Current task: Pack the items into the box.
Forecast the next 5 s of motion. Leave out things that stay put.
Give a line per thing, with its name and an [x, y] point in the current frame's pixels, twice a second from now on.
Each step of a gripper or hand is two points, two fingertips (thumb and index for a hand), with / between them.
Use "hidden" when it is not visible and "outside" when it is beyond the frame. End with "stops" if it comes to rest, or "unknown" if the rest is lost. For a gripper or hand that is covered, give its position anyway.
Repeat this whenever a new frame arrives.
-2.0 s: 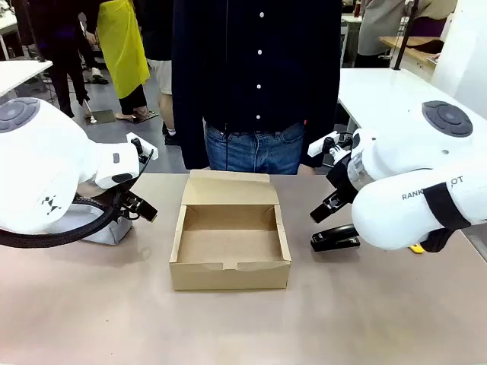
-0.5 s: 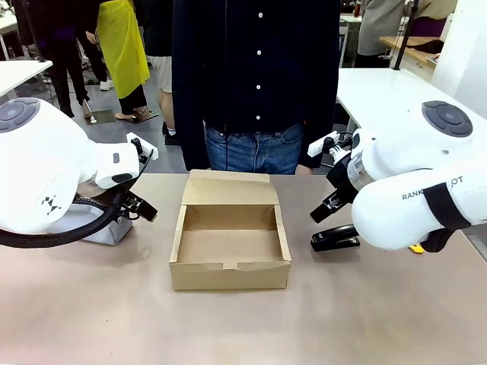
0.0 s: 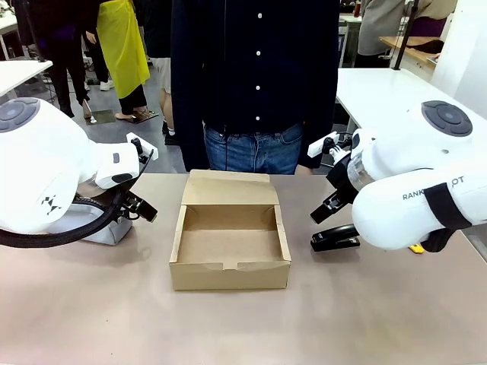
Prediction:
hand on the right: [295, 182]/[301, 192] [295, 182]/[301, 192] [297, 181]/[302, 191] [306, 172]/[307, 181] [325, 167]/[330, 176] [343, 182]/[372, 195] [344, 184]/[378, 199] stops
robot's left gripper: [153, 219]/[127, 202] [146, 201]/[117, 189] [9, 129]/[6, 147] outside outside outside stops
robot's right gripper: [338, 201]/[314, 219] [377, 184]/[349, 197] outside/[482, 142] outside outside outside outside [485, 194]/[460, 170] [441, 218]/[407, 215] [434, 221]/[402, 223] [427, 233]/[396, 237]

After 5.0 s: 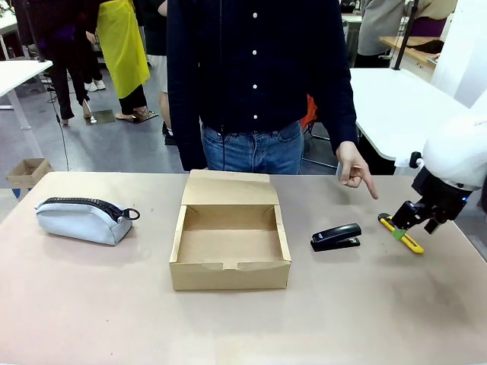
yellow utility knife: [400, 233] [400, 233] [400, 233] [400, 233] [400, 233] [402, 232] [409, 231] [416, 230] [386, 225] [303, 212] [237, 225]
hand on the left: [208, 177]/[202, 188] [208, 177]/[202, 188] [208, 177]/[202, 188] [206, 178]/[200, 189] [203, 179]/[197, 190] [201, 180]/[195, 191] outside outside outside [192, 179]/[186, 189] [203, 177]/[197, 188]
hand on the right: [343, 182]/[377, 198] [342, 183]/[375, 199] [342, 183]/[375, 198] [342, 183]/[375, 198] [339, 182]/[371, 197] [329, 179]/[357, 193] [311, 181]/[330, 194] [293, 184]/[302, 194] [286, 186]/[291, 195] outside [295, 182]/[301, 192]
robot's right gripper: [427, 233]/[396, 237] [417, 243]/[388, 247] [414, 236]/[386, 241] [403, 238]/[393, 240] [400, 237]/[399, 237] [405, 236]/[396, 238] [410, 229]/[401, 229] [424, 232]/[413, 230] [421, 229]/[410, 228] [313, 207]/[306, 214] [230, 224]/[230, 232]

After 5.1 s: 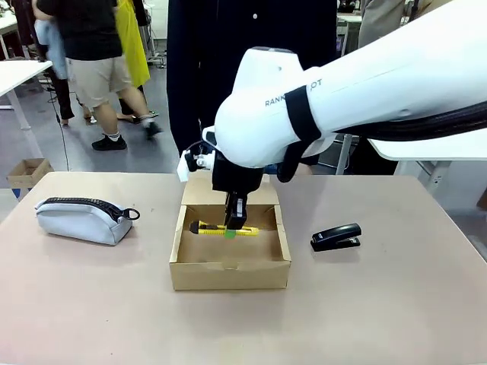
yellow utility knife: [224, 229] [234, 237] [233, 247] [233, 258] stops
hand on the right: [295, 182]/[301, 192] [297, 182]/[302, 192] [297, 182]/[303, 192] [296, 182]/[302, 192] [296, 182]/[301, 192] [297, 181]/[302, 191] [296, 176]/[301, 186] [287, 153]/[290, 164] [278, 130]/[279, 141] [284, 140]/[295, 155] [301, 176]/[329, 198]
robot's right gripper: [229, 229]/[229, 237] [238, 233]/[239, 240] [240, 222]/[238, 246] [241, 220]/[239, 244] [325, 192]/[311, 201] [472, 218]/[464, 197] outside outside stops

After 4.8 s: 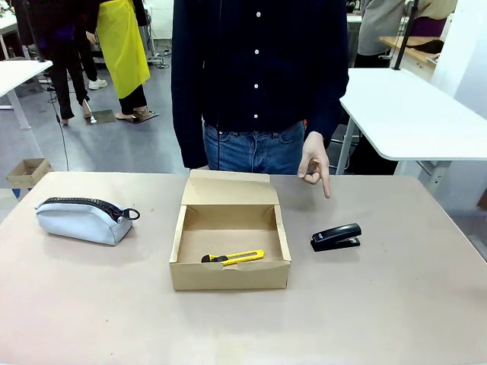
robot's right gripper: outside outside outside/[482, 205] [394, 254]/[380, 253] [395, 257]/[384, 263] [355, 228]/[359, 250] [327, 198]/[351, 226] [327, 200]/[352, 228] [332, 206]/[354, 234] [339, 213]/[354, 240] [340, 221]/[351, 247]

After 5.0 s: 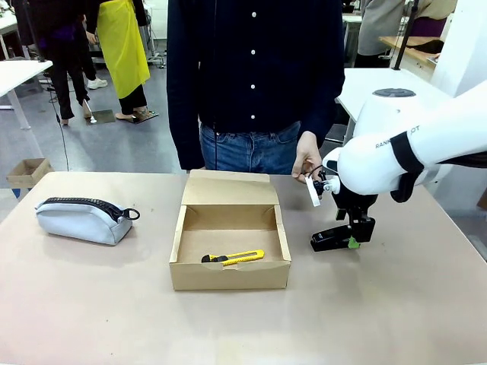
black stapler: [336, 237] [336, 237] [334, 236] [333, 236] [356, 205] [354, 211] [310, 208] [262, 208] [229, 219] [234, 241] [238, 256]
hand on the left: [207, 176]/[201, 186] [206, 176]/[200, 187] [202, 177]/[196, 188] [192, 179]/[186, 190] outside outside [196, 180]/[189, 191] [203, 179]/[197, 189] [209, 177]/[203, 188] outside outside
hand on the right: [294, 176]/[320, 199] [294, 177]/[320, 200] [294, 176]/[320, 197] [281, 172]/[288, 179] [284, 178]/[288, 188] [284, 179]/[290, 188] outside [295, 183]/[301, 193] stops
robot's right gripper: [340, 221]/[351, 247] [341, 236]/[343, 240] [341, 237]/[341, 237] [339, 232]/[343, 241] [365, 203]/[367, 210] [362, 208]/[365, 217] [332, 209]/[336, 218] [267, 199]/[270, 208] [236, 215]/[238, 224] [241, 238]/[243, 247] [240, 236]/[245, 260]

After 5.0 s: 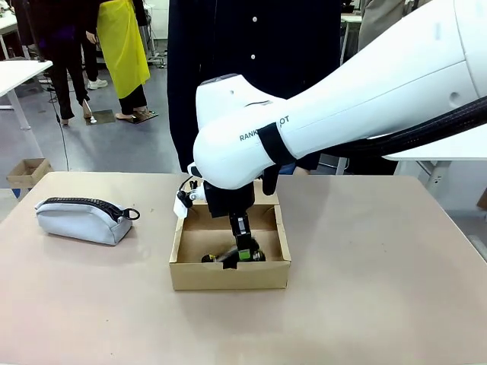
hand on the left: outside outside [206, 178]/[200, 189] [205, 177]/[199, 188] [204, 177]/[197, 188] [202, 177]/[196, 188] [201, 175]/[193, 185] outside outside [217, 191]/[201, 211] [219, 189]/[203, 211]
hand on the right: [292, 184]/[298, 194] [293, 184]/[298, 194] [292, 183]/[297, 193] [291, 182]/[296, 192] [290, 182]/[295, 192] [288, 182]/[294, 192] [285, 175]/[291, 185] outside outside [229, 189]/[245, 211] [231, 188]/[247, 210]
robot's right gripper: [240, 236]/[245, 260] [244, 226]/[248, 249] [290, 197]/[291, 221] [432, 227]/[432, 231] outside outside stops

